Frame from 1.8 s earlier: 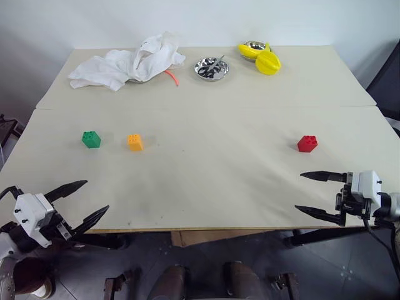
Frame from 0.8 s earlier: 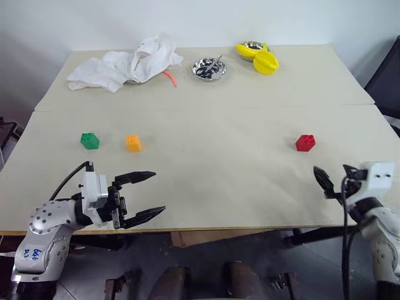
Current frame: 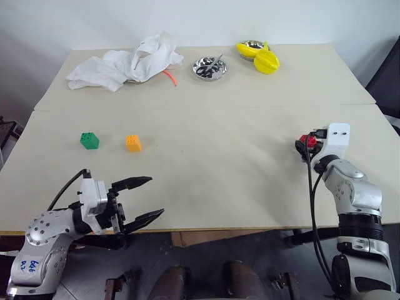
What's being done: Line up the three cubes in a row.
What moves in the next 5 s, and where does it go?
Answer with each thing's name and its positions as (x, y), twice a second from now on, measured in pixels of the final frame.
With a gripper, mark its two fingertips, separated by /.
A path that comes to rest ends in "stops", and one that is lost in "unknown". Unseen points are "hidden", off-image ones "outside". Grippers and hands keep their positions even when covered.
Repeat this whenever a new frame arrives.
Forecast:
red toy block: (306, 142) (268, 141) (256, 157) (243, 172) (246, 172) (248, 173) stops
green toy block: (89, 141) (84, 143) (83, 143) (83, 143) (87, 141) (90, 140) (90, 140) (92, 139) (113, 143) (171, 160) (217, 173)
left gripper: (152, 179)/(164, 209) (143, 180)/(154, 211) (138, 183)/(150, 213) (134, 186)/(146, 216) (117, 173)/(136, 192) (103, 154)/(128, 163) (84, 142)/(112, 142) (85, 139)/(106, 138) (108, 139)/(121, 145) (174, 152)/(179, 168) (221, 166)/(223, 180)
right gripper: (316, 142)/(296, 141) (270, 134)/(258, 146) (253, 145)/(248, 164) (236, 157)/(239, 182) (255, 150)/(255, 179) (272, 153)/(269, 184) (277, 153)/(273, 185) (274, 152)/(269, 184) (282, 153)/(275, 184) (300, 158)/(292, 190) (306, 164)/(297, 196)

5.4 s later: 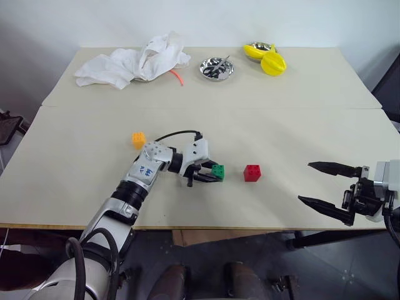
orange toy block: (139, 141) (138, 141) (136, 141) (137, 141) (140, 140) (139, 141) (141, 139) (144, 136) (162, 152) (177, 171) (178, 173)
left gripper: (221, 166)/(223, 180) (220, 161)/(221, 181) (186, 144)/(190, 170) (96, 155)/(114, 175) (67, 175)/(95, 182) (112, 151)/(138, 153) (130, 139)/(153, 140) (139, 130)/(156, 134) (169, 145)/(174, 156) (186, 166)/(185, 179) (188, 169)/(186, 181)
right gripper: (308, 164)/(298, 196) (307, 166)/(296, 198) (299, 165)/(290, 196) (286, 156)/(279, 187) (281, 151)/(275, 182) (278, 154)/(274, 186) (277, 158)/(272, 190) (276, 162)/(271, 193) (289, 171)/(284, 202) (302, 180)/(297, 213) (303, 181)/(297, 214)

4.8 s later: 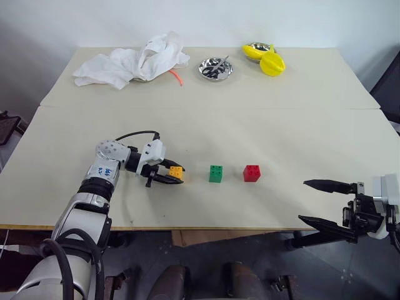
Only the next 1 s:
left gripper: (185, 170)/(184, 182) (191, 167)/(189, 179) (189, 163)/(187, 181)
right gripper: (303, 182)/(298, 216) (302, 179)/(296, 212) (297, 179)/(291, 212)

